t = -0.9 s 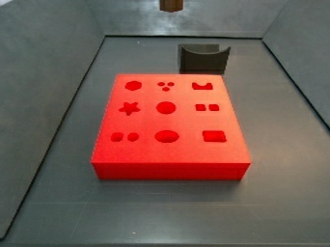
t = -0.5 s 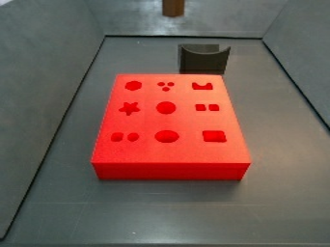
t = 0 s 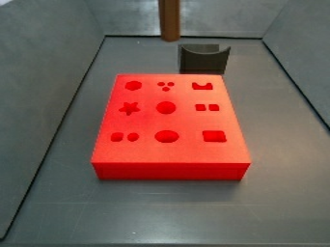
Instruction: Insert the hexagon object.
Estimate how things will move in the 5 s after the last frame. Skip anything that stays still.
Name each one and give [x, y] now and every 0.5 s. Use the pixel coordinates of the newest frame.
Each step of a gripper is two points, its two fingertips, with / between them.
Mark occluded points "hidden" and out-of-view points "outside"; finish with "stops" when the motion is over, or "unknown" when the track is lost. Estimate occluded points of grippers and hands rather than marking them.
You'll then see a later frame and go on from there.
brown hexagonal peg: [169, 14] [151, 27] [139, 35] [127, 44] [124, 49] [130, 55] [127, 62] [127, 63] [123, 70] [122, 73] [125, 78]
gripper: outside [159, 19]/[137, 21] [133, 46]/[112, 46] [130, 42]/[110, 43] [134, 40]/[114, 42] [138, 49]/[118, 51] [137, 55]/[118, 57] [133, 56]/[114, 58] [130, 62]/[111, 64] [130, 66]/[111, 67] [134, 80]/[116, 79]

